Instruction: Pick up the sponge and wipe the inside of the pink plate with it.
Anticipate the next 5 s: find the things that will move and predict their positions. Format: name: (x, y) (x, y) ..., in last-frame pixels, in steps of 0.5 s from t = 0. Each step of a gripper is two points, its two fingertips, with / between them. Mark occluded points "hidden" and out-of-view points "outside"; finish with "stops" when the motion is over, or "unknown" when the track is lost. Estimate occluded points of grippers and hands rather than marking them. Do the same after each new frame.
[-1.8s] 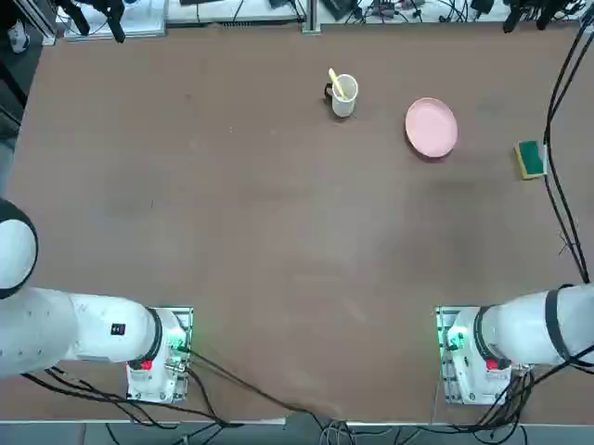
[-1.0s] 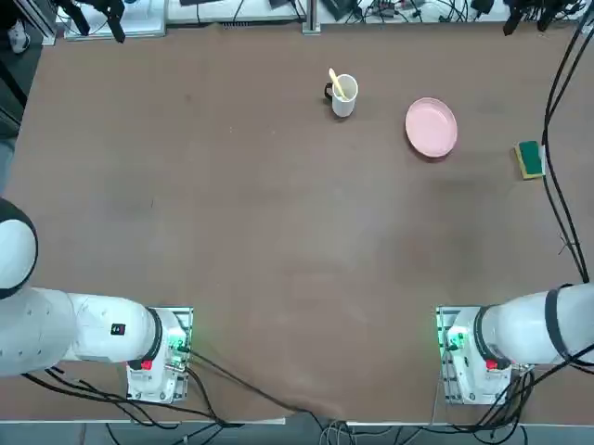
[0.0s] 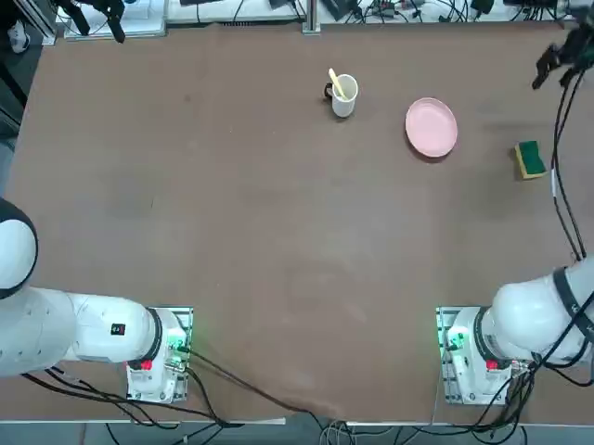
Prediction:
green and yellow sponge: (530, 159) (530, 159) (530, 159) (530, 160) (532, 161) (534, 156) (529, 131) (496, 103) (452, 102) (437, 114) (429, 122)
right gripper: (535, 88)/(563, 85) (533, 131)/(560, 129) (526, 144)/(551, 143) (522, 156)/(544, 154) (522, 161)/(541, 160) (524, 159)/(541, 158) (520, 134)/(536, 133) (487, 105)/(504, 103) (444, 102)/(460, 101) (429, 115)/(444, 114) (421, 122)/(436, 122)

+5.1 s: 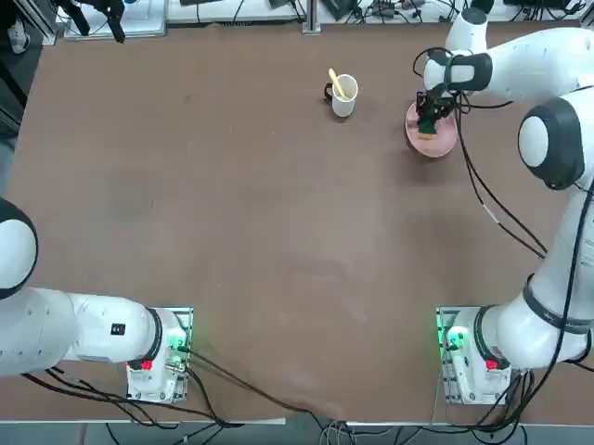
green and yellow sponge: (427, 124) (428, 133) (432, 139) (442, 136) (445, 131) (432, 121) (416, 122) (419, 131) (424, 137) (431, 139) (437, 138)
right gripper: (419, 123)/(434, 123) (420, 133)/(436, 133) (423, 139)/(439, 140) (433, 136)/(449, 137) (437, 131)/(453, 132) (425, 120)/(441, 121) (408, 121)/(423, 122) (411, 130)/(426, 132) (415, 138)/(431, 138) (423, 140)/(439, 140) (429, 139)/(444, 139)

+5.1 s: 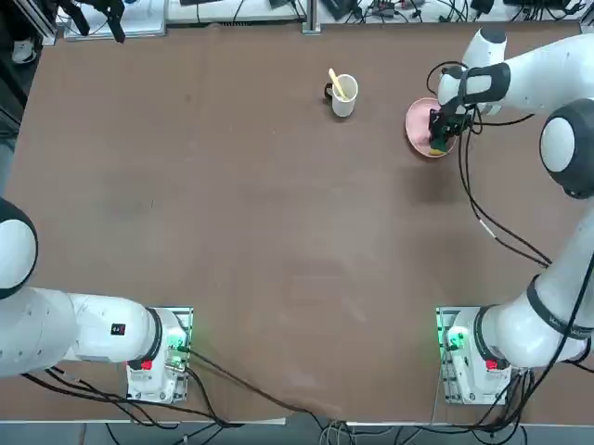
green and yellow sponge: (438, 138) (440, 133) (437, 128) (427, 123) (418, 125) (420, 131) (430, 135) (435, 132) (435, 127) (430, 120) (422, 121)
right gripper: (431, 139)/(445, 139) (432, 134)/(447, 134) (430, 128)/(445, 128) (419, 123)/(434, 123) (409, 124)/(425, 126) (411, 130)/(428, 132) (421, 134)/(437, 136) (426, 131)/(442, 133) (426, 126)/(442, 128) (421, 119)/(437, 121) (413, 119)/(429, 122)

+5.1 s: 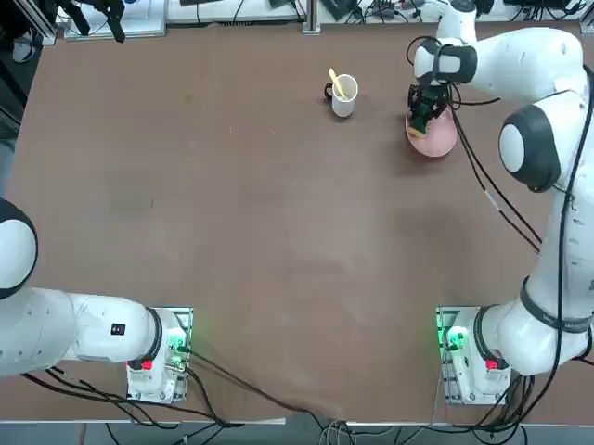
green and yellow sponge: (420, 121) (435, 116) (458, 116) (489, 118) (512, 124) (519, 132) (517, 140) (514, 146) stops
right gripper: (411, 120)/(427, 122) (427, 113)/(443, 116) (448, 113)/(465, 115) (479, 118)/(497, 118) (501, 126)/(519, 125) (509, 134)/(527, 133) (507, 138)/(528, 136) (503, 126)/(527, 123) (497, 99)/(521, 94) (489, 67)/(513, 62) outside

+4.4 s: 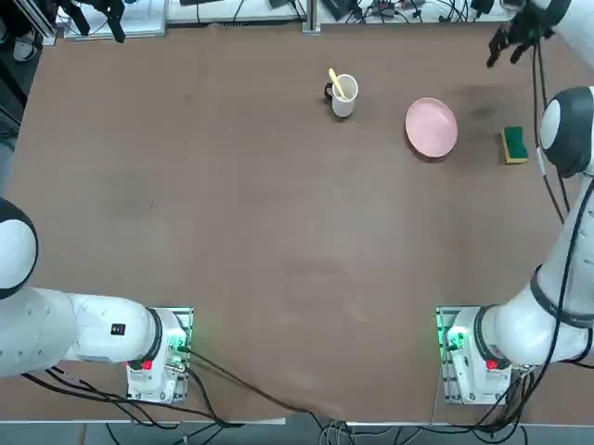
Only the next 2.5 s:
right gripper: (489, 67)/(513, 62) outside outside outside outside (526, 19)/(565, 20)

